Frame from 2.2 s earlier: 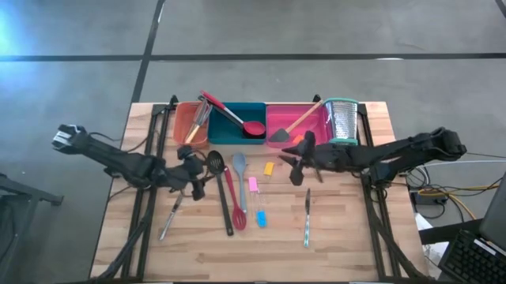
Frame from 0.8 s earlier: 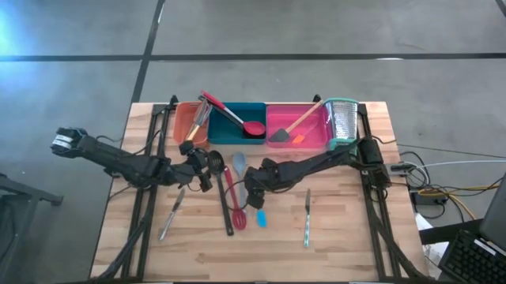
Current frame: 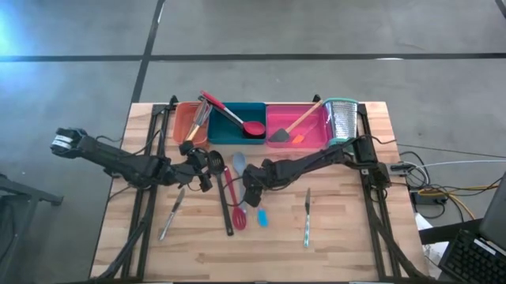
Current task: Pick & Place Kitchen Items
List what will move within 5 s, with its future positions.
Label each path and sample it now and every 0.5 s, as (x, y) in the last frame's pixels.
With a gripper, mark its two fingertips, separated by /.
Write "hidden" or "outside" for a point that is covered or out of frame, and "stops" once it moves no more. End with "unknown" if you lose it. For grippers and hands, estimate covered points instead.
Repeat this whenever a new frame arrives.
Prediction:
robot's right gripper: (251, 187)/(255, 180) (252, 184)/(252, 183) (248, 191)/(250, 187) (250, 190)/(253, 182) (251, 185)/(253, 178) (251, 183)/(251, 183) (254, 179)/(254, 179) (255, 178)/(255, 178) (258, 180)/(258, 180) (259, 182)/(259, 181) (268, 188)/(268, 180)

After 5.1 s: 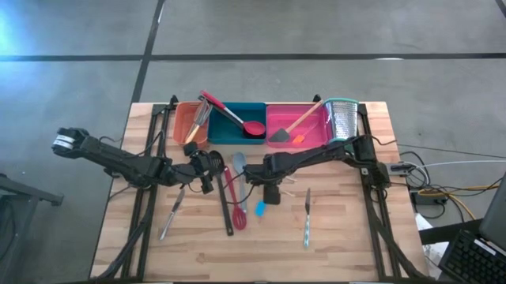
robot's right gripper: (269, 188)/(269, 179) (265, 185)/(265, 174) (265, 181)/(266, 176) (264, 177)/(264, 176) (273, 156)/(273, 156) (287, 128)/(287, 127) (298, 127)/(298, 127) (297, 132)/(297, 132) (293, 134)/(293, 134) (295, 135)/(293, 131) (294, 130)/(293, 127)

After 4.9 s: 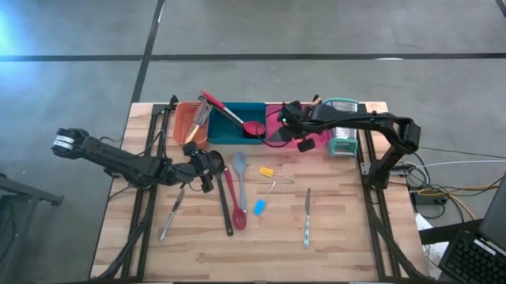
robot's left gripper: (216, 155)/(221, 166) (216, 155)/(221, 166) (216, 155)/(221, 166) (216, 155)/(221, 166) (217, 153)/(222, 164) (216, 155)/(221, 166) (215, 155)/(220, 166) (215, 155)/(220, 166) (212, 152)/(217, 162) (217, 171)/(214, 182) (218, 192)/(211, 200)
robot's right gripper: (293, 130)/(292, 126) (290, 139)/(291, 136) (283, 151)/(283, 149) (291, 181)/(291, 179) (265, 184)/(266, 182) (247, 184)/(247, 177) (240, 180)/(243, 175) (239, 183)/(239, 178) (240, 180)/(238, 178) (259, 160)/(259, 158) (263, 147)/(263, 144)

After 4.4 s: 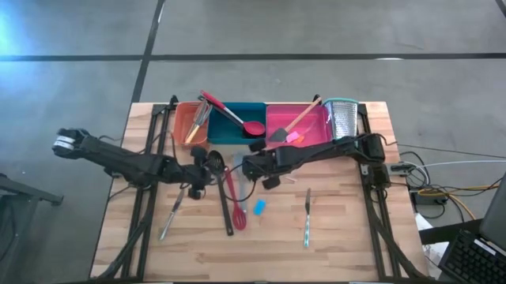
black slotted spoon: (221, 189) (221, 189) (221, 189) (221, 189) (220, 189) (217, 189) (213, 189) (221, 166) (225, 147) (227, 142) (227, 142)
robot's left gripper: (215, 167)/(213, 178) (217, 190)/(210, 198) (225, 195)/(217, 202) (228, 199)/(219, 204) (226, 205)/(218, 208) (223, 203)/(219, 205) (226, 201)/(222, 203) (234, 168)/(234, 172) (246, 134)/(249, 138) (244, 117)/(248, 120) (245, 117)/(248, 121)
robot's right gripper: (257, 163)/(256, 160) (263, 150)/(262, 147) (265, 142)/(264, 140) (265, 142)/(264, 139) (265, 142)/(264, 139) (265, 142)/(264, 139) (267, 142)/(267, 139) (288, 141)/(289, 140) (281, 141)/(282, 141) (272, 138)/(273, 135) (254, 134)/(259, 124)

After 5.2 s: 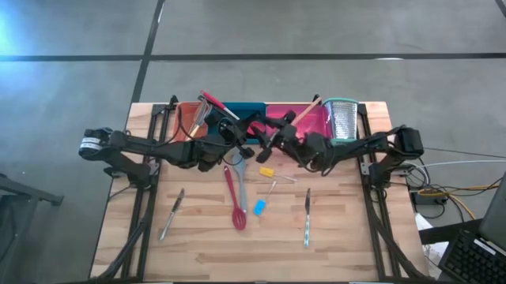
black slotted spoon: (227, 142) (227, 142) (227, 142) (243, 148) (260, 153) (273, 159) (270, 164) (268, 164) (268, 165) (267, 167) (267, 171)
robot's left gripper: (245, 117)/(248, 121) (244, 117)/(247, 121) (243, 117)/(246, 121) (236, 125)/(243, 137) (244, 152)/(242, 162) (248, 159)/(242, 163) (257, 167)/(249, 168) (261, 156)/(252, 157) (265, 156)/(257, 156) (268, 158)/(261, 158) (266, 162)/(264, 162)
robot's right gripper: (251, 124)/(257, 116) (248, 121)/(252, 115) (248, 118)/(249, 117) (257, 122)/(257, 122) (272, 143)/(272, 143) (261, 144)/(261, 144) (250, 152)/(250, 151) stops

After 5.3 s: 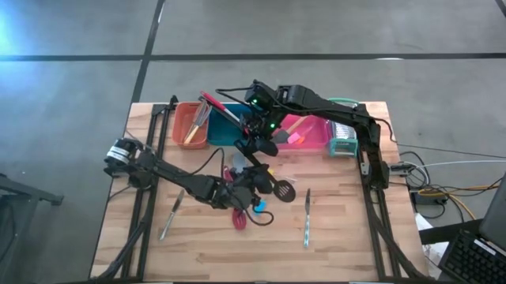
black slotted spoon: (267, 174) (266, 178) (241, 153) (223, 116) (222, 105) (227, 110) (230, 113) stops
robot's left gripper: (266, 164)/(265, 164) (265, 166)/(264, 166) (239, 140)/(238, 141) (214, 103)/(213, 104) (215, 94)/(214, 95) (223, 100)/(222, 100) (225, 103)/(225, 104) (226, 102)/(223, 104) (221, 105)/(216, 109) (223, 108)/(218, 113) (217, 111)/(216, 118)
robot's right gripper: (246, 153)/(246, 153) (248, 145)/(246, 141) (272, 133)/(271, 129) (278, 139)/(278, 135) (286, 143)/(285, 140) (284, 141)/(283, 138) stops

